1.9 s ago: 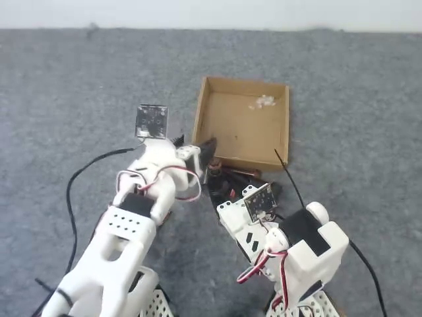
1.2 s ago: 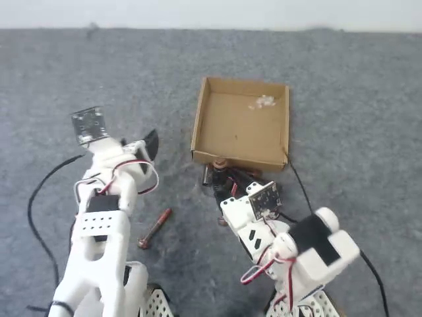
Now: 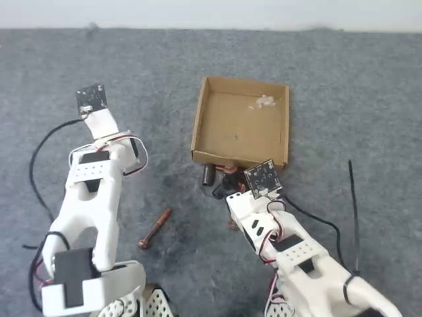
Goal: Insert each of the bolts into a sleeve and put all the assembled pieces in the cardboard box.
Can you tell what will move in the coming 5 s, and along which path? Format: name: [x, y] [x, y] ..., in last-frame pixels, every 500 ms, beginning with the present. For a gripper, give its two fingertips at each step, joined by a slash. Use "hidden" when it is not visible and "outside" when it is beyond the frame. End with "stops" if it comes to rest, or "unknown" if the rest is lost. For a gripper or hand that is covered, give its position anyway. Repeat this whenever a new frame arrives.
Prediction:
copper bolt: [231, 196] [252, 194] [263, 178] [266, 162] [268, 151] [269, 141] stops
black sleeve: [230, 182] [252, 180] [264, 164] [267, 149] [268, 142] [269, 134] stops
right gripper: [224, 184]/[237, 178] [245, 181]/[259, 177] [257, 164]/[272, 162] [260, 149]/[274, 148] [261, 141]/[275, 140] [263, 134]/[276, 133] [262, 131]/[278, 130] [266, 144]/[285, 142] [268, 171]/[287, 169] [267, 189]/[289, 188] [270, 196]/[290, 199]

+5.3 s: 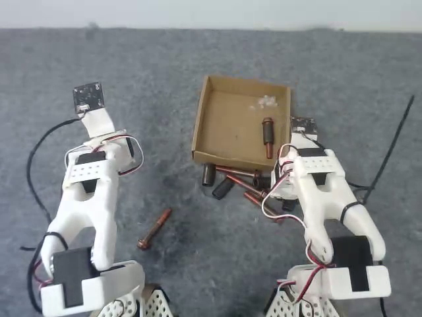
copper bolt: [155, 228] [155, 228] [155, 228] [155, 228] [155, 228] [155, 228] [155, 228] [154, 224] [153, 205] [147, 161] [139, 169]
left gripper: [108, 152]/[129, 147] [108, 152]/[129, 147] [103, 163]/[125, 160] [98, 175]/[120, 174] [107, 187]/[129, 189] [125, 199]/[147, 206] [144, 211]/[164, 222] [151, 209]/[167, 218] [149, 191]/[158, 192] [138, 156]/[147, 151] [126, 166]/[137, 165]

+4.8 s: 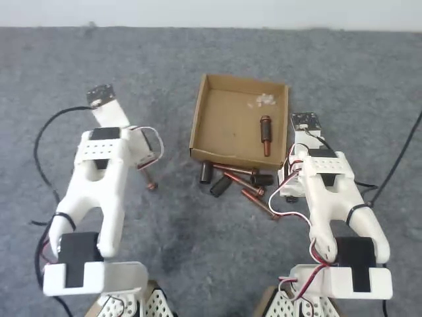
copper bolt: [142, 169] [134, 169] [134, 169] hidden hidden [139, 159] stops
left gripper: [133, 162]/[142, 158] [116, 170]/[130, 174] [124, 162]/[124, 187] [136, 166]/[138, 189] [137, 163]/[139, 184] [148, 155]/[158, 171] [128, 144]/[138, 160] [128, 145]/[133, 164] [134, 150]/[136, 168] [135, 151]/[136, 165] [133, 153]/[135, 172]

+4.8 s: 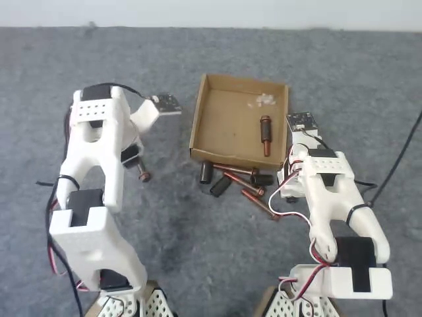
copper bolt: [138, 159] [139, 159] [146, 156] [153, 153] [160, 151] [159, 152] [160, 155] [167, 163] [166, 169] [167, 170] [169, 170]
left gripper: [133, 148]/[133, 166] [134, 160]/[138, 180] [142, 156]/[145, 175] [151, 151]/[152, 170] [159, 147]/[160, 164] [161, 147]/[162, 162] [164, 149]/[166, 160] [165, 156]/[173, 163] [162, 162]/[172, 165] [163, 163]/[173, 165] [165, 162]/[175, 164]

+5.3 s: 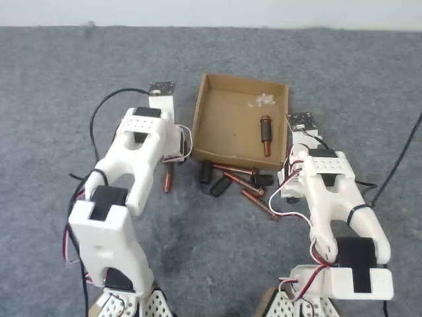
copper bolt: [266, 135] [266, 135] [266, 135] [265, 127] [263, 120] [256, 122] [247, 124] [243, 126] stops
black sleeve: [266, 131] [266, 131] [266, 131] [265, 123] [261, 117] [255, 118] [245, 121] stops
copper bolt: [169, 170] [168, 168] [160, 158] [159, 157] [158, 157] [158, 157] [158, 157] [158, 157] [157, 157] [156, 156] hidden
black sleeve: hidden hidden hidden hidden [276, 97] [253, 121] [249, 147] [242, 151] [227, 159] [228, 162] [228, 163]
cardboard box: [240, 122] [240, 122] [240, 122] [240, 116] [241, 112] stops
left gripper: [165, 162]/[175, 164] [164, 159]/[174, 161] [155, 151]/[165, 153] [154, 151]/[164, 153] [154, 151]/[164, 152] [154, 151]/[164, 152] [154, 151]/[164, 152] [154, 151]/[164, 152] [153, 150]/[163, 152] [153, 148]/[163, 150] [158, 146]/[168, 148]
right gripper: [280, 195]/[293, 199] [280, 195]/[293, 199] [278, 195]/[291, 197] [277, 144]/[290, 143] [269, 99]/[283, 96] [246, 123]/[260, 119] [241, 149]/[256, 144] [235, 152]/[250, 148] [220, 159]/[234, 155] [221, 163]/[235, 158] [221, 165]/[235, 159]

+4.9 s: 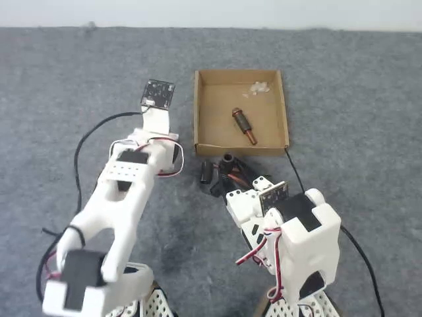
copper bolt: hidden hidden hidden [206, 151] [208, 150] [206, 157] [209, 159] [210, 159] [212, 161] [213, 164] [215, 175]
black sleeve: [228, 163] [227, 164] [225, 165] [224, 166] [222, 169] [218, 171] stops
left gripper: [156, 147]/[166, 149] [170, 142]/[180, 144] [184, 138]/[195, 140] [198, 134]/[209, 135] [200, 130]/[210, 132] [196, 138]/[208, 141] [201, 140]/[212, 142] [203, 139]/[214, 141] [205, 141]/[216, 143] [207, 145]/[218, 148] [209, 154]/[219, 157]
right gripper: [222, 164]/[235, 159] [220, 165]/[234, 160] [219, 166]/[233, 161] [218, 167]/[231, 162] [215, 170]/[228, 165] [212, 172]/[226, 166] stops

